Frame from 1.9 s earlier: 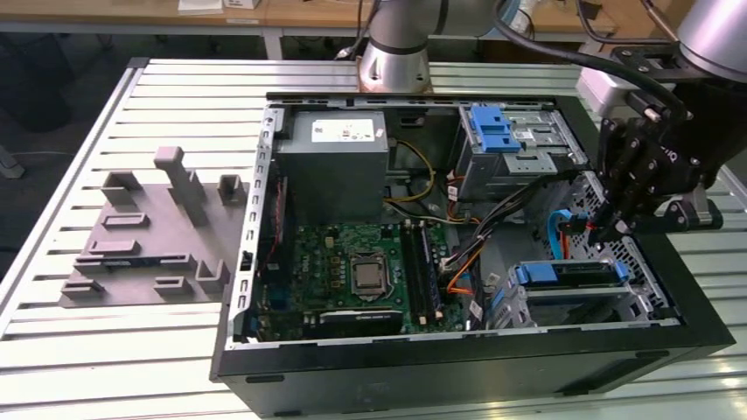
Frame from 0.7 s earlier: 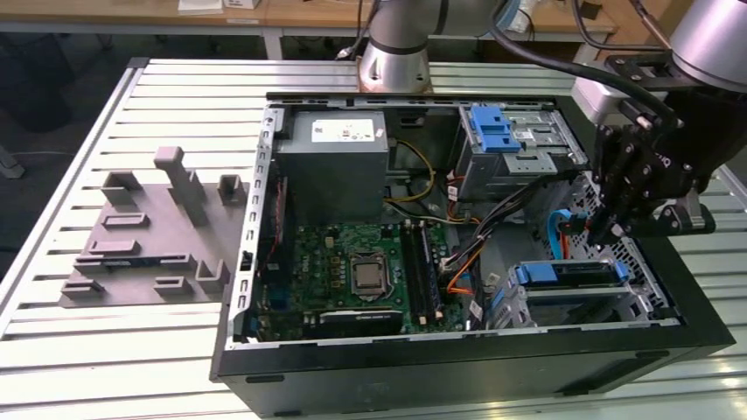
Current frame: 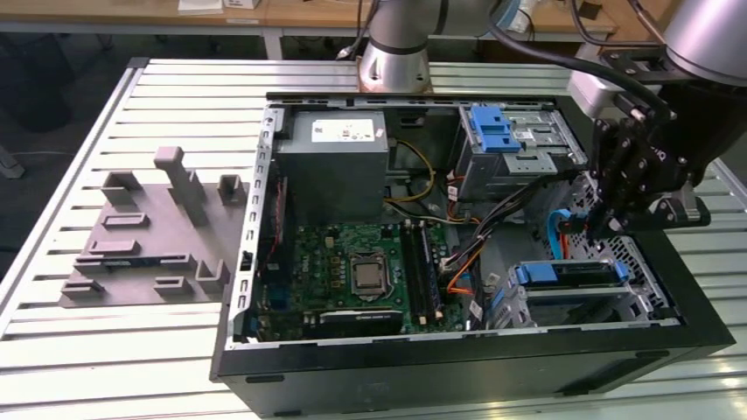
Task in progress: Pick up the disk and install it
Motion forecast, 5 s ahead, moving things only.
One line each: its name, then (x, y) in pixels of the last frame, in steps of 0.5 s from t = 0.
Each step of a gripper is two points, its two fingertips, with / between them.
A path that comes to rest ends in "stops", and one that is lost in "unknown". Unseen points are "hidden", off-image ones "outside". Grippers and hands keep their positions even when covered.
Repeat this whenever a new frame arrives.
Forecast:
black robot gripper: (582, 238)/(587, 241) (581, 234)/(586, 238) (580, 232)/(585, 236) (579, 234)/(584, 237) (578, 234)/(583, 238) (578, 234)/(582, 238) (579, 239)/(583, 243) (580, 244)/(584, 247) (581, 248)/(585, 252) (581, 252)/(586, 256) (581, 255)/(586, 258)

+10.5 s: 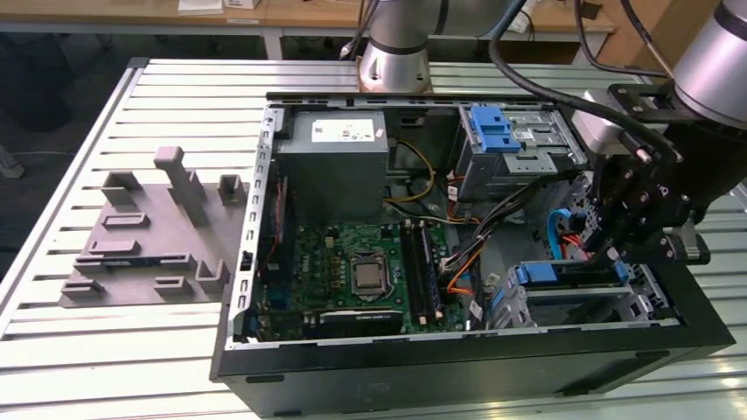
black robot gripper: (585, 259)/(589, 262) (585, 258)/(589, 262) (585, 257)/(589, 261) (585, 257)/(589, 260) (585, 257)/(589, 260) (582, 257)/(587, 260) (580, 256)/(585, 259) (585, 251)/(590, 254) (585, 247)/(590, 251) (582, 245)/(586, 248) (580, 240)/(585, 244)

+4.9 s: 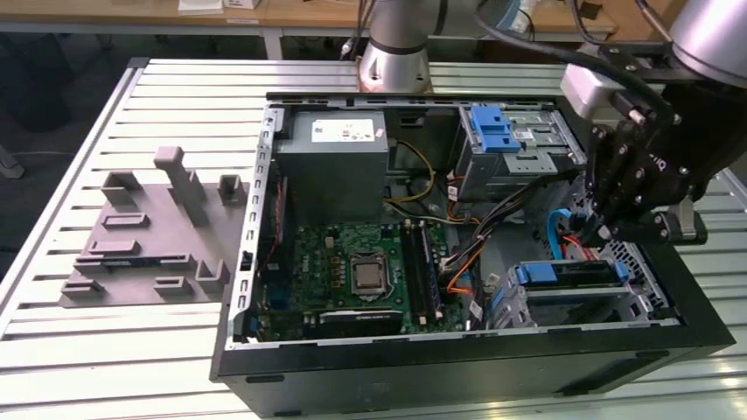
black robot gripper: (579, 243)/(584, 246) (583, 232)/(587, 236) (582, 224)/(587, 227) (575, 217)/(579, 221) (571, 217)/(576, 221) (569, 219)/(575, 223) (567, 221)/(573, 225) (565, 223)/(571, 227) (563, 226)/(568, 230) stops

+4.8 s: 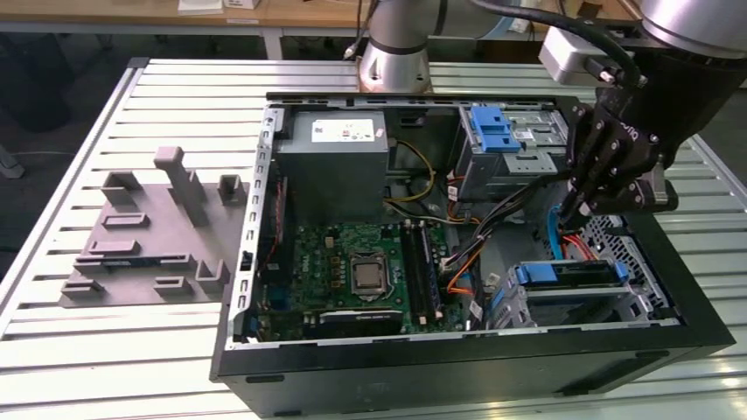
black robot gripper: (559, 226)/(565, 230) (560, 227)/(566, 231) (561, 229)/(567, 232) (561, 232)/(567, 236) (561, 236)/(567, 239) (560, 239)/(566, 242) (561, 243)/(567, 247) (562, 248)/(567, 252) (562, 253)/(568, 257) stops

